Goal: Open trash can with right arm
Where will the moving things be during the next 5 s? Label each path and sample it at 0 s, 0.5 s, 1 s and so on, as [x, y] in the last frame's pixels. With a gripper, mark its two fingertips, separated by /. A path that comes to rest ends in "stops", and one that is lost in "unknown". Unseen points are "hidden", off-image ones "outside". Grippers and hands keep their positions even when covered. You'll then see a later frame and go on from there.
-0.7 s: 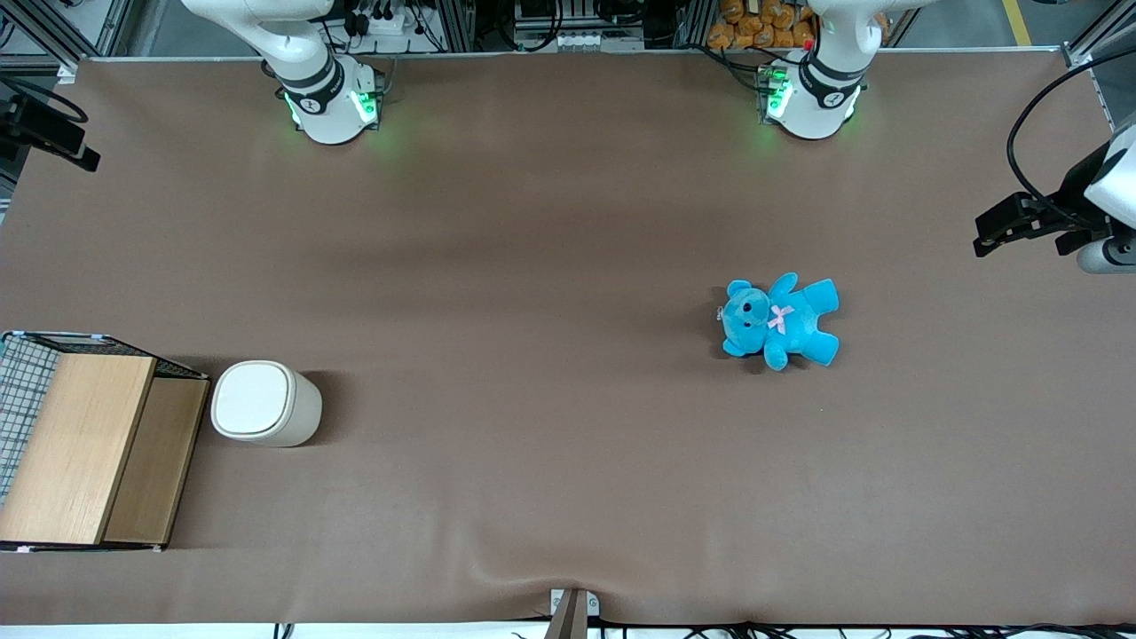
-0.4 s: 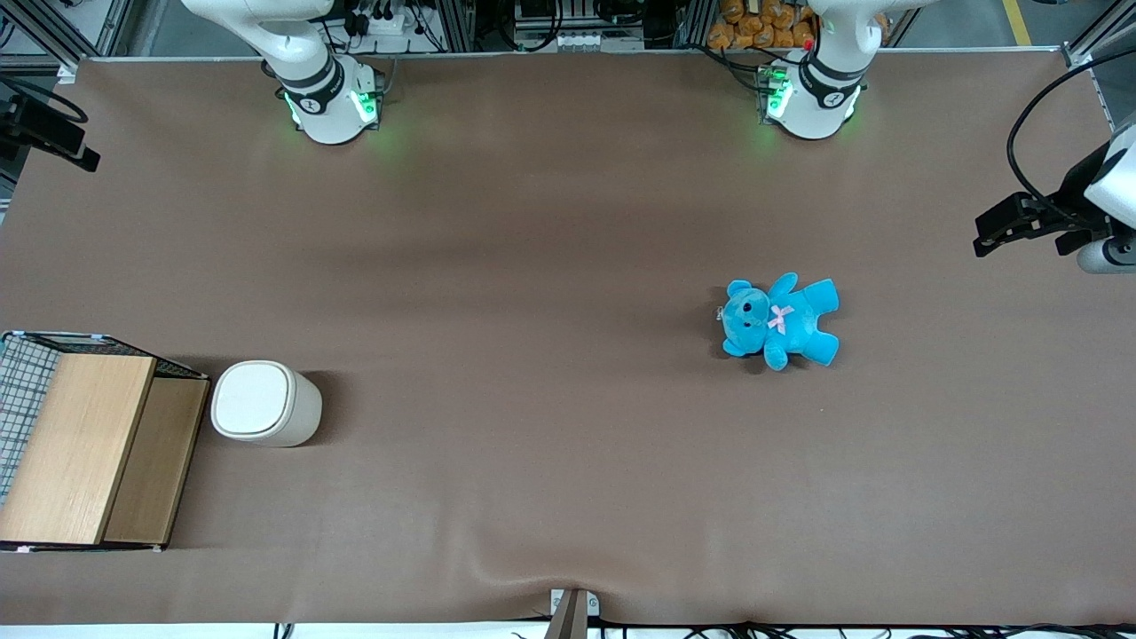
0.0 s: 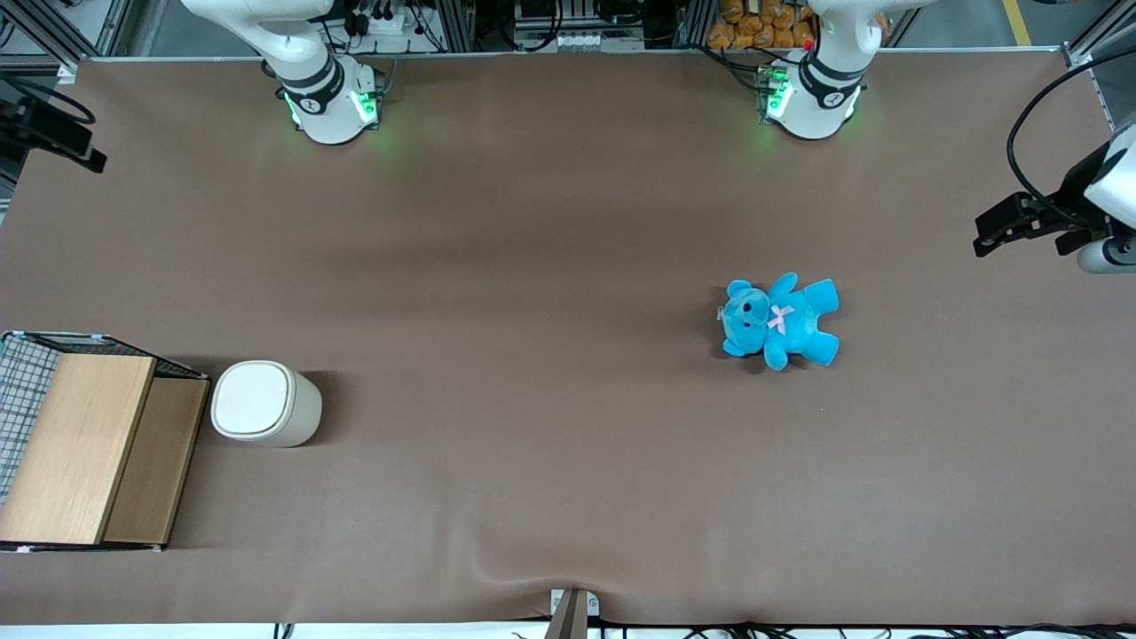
left gripper: [107, 158]/[101, 172] [137, 227]/[133, 240] [167, 295]/[164, 308] [196, 361]/[194, 374] [216, 377]/[215, 389] [233, 380]/[233, 393] [237, 382]/[237, 394] [235, 383]/[235, 396] [188, 336]/[187, 349] [129, 275]/[126, 289] [103, 211]/[99, 225]

